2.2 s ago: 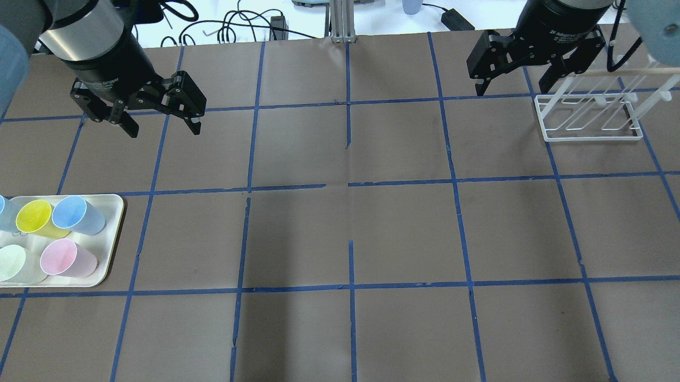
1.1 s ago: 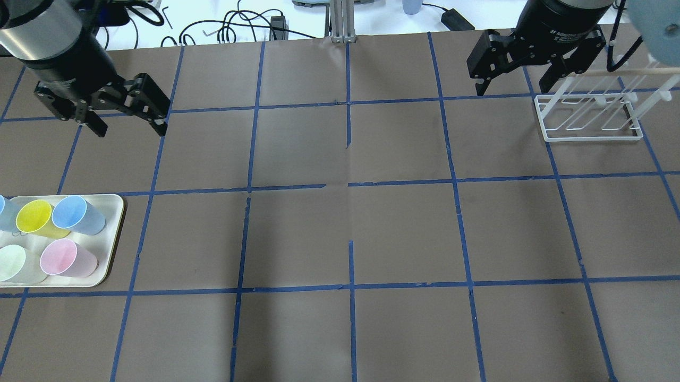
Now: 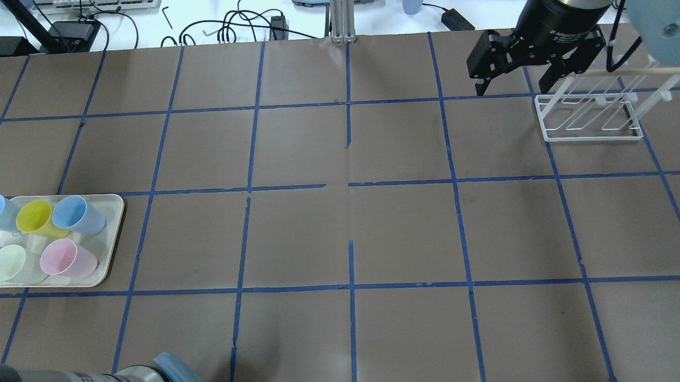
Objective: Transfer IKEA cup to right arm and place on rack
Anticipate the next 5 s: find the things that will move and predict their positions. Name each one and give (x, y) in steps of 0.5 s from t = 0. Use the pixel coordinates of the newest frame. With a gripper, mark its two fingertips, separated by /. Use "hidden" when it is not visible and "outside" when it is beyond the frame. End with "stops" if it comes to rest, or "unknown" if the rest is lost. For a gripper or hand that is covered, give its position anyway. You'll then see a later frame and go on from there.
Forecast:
robot's left gripper: outside outside outside outside outside outside outside outside outside (131, 137)/(132, 137) (248, 114)/(248, 113)

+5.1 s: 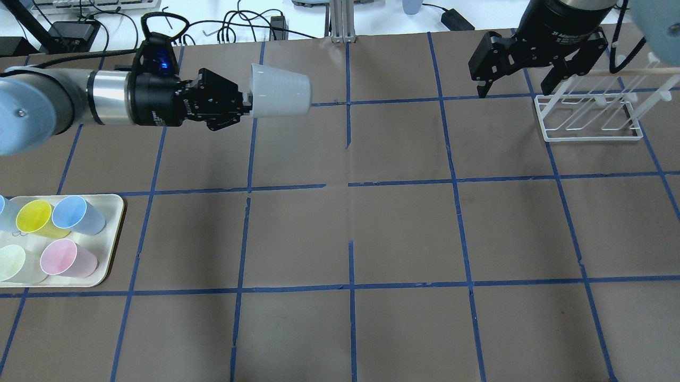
white plastic cup: (280, 91) (324, 95) (354, 91) (360, 77) (370, 77) (382, 79) (396, 83) (402, 74) stops
robot's left gripper: (272, 106)/(272, 104) (327, 113)/(327, 112) (349, 110)/(349, 108) (352, 94)/(351, 92) (352, 93)/(352, 92) (377, 99)/(377, 98) (388, 103)/(387, 101) (395, 96)/(394, 94) stops
robot's right gripper: (483, 92)/(542, 91) (487, 88)/(547, 87) (487, 90)/(547, 92) (494, 77)/(547, 96) (518, 53)/(556, 97) (537, 31)/(553, 94) (526, 35)/(535, 107) (513, 50)/(525, 127) (483, 57)/(501, 127) (460, 39)/(474, 101) (427, 33)/(441, 96)

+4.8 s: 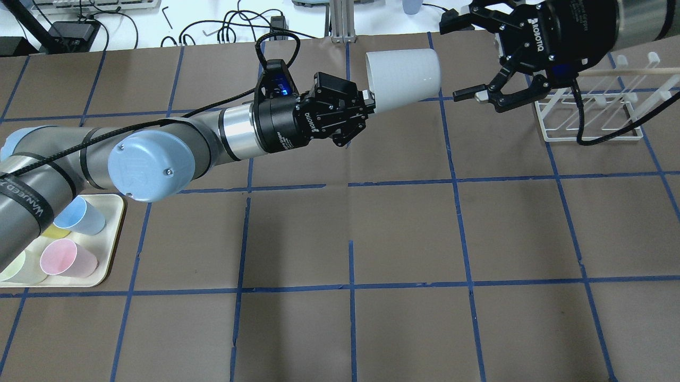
white plastic cup: (403, 79) (404, 80) (404, 80) (404, 80) (404, 80) (405, 81) (405, 80) (409, 78) (440, 72) (487, 85) (531, 107)
robot's left gripper: (396, 99)/(396, 98) (396, 100)/(396, 98) (396, 100)/(396, 98) (397, 100)/(397, 98) (396, 100)/(396, 98) (396, 100)/(396, 99) (396, 101)/(396, 98) (392, 118)/(386, 80) (377, 113)/(369, 67) (296, 121)/(293, 79) (223, 137)/(244, 107)
robot's right gripper: (441, 31)/(453, 94) (417, 47)/(435, 110) (408, 51)/(426, 113) (405, 50)/(422, 108) (404, 56)/(417, 101) (406, 54)/(419, 99) (408, 53)/(420, 97) (410, 52)/(422, 95) (438, 42)/(451, 86) (484, 60)/(505, 98) (522, 87)/(554, 114)

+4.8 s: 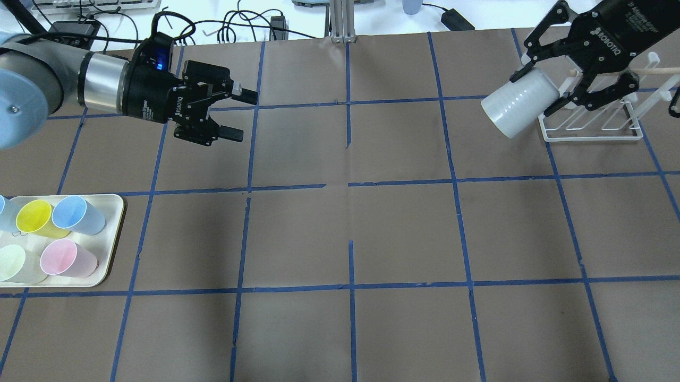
white plastic cup: (520, 103) (557, 114) (594, 112) (604, 98) (610, 90) (608, 92) (598, 102) (593, 111) stops
robot's left gripper: (246, 135)/(259, 101) (170, 134)/(207, 117) (150, 111)/(202, 112) (145, 118)/(200, 123) (146, 109)/(200, 111) (146, 111)/(199, 112) (147, 112)/(200, 113) (147, 113)/(200, 114) (147, 113)/(200, 114) (146, 112)/(199, 113) (141, 112)/(194, 113)
robot's right gripper: (512, 79)/(541, 110) (544, 100)/(580, 118) (581, 100)/(622, 108) (597, 88)/(637, 88) (603, 79)/(639, 77) (603, 82)/(637, 80) (593, 93)/(625, 91) (585, 99)/(618, 97) (586, 97)/(631, 94) (607, 94)/(660, 93) (617, 114)/(676, 114)

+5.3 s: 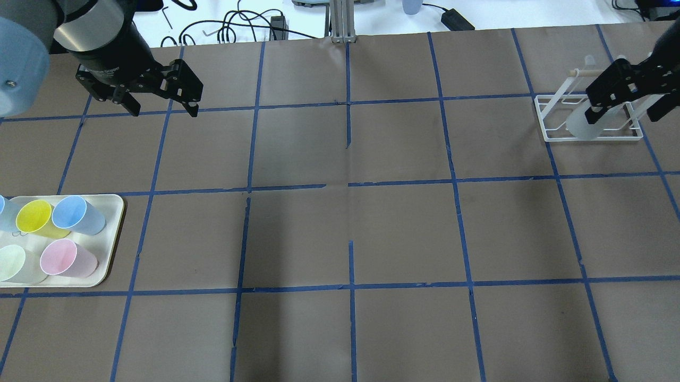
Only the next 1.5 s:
robot's right gripper: (591, 119)/(650, 117) (511, 120)/(571, 115) (490, 121)/(551, 117) (484, 118)/(545, 113)

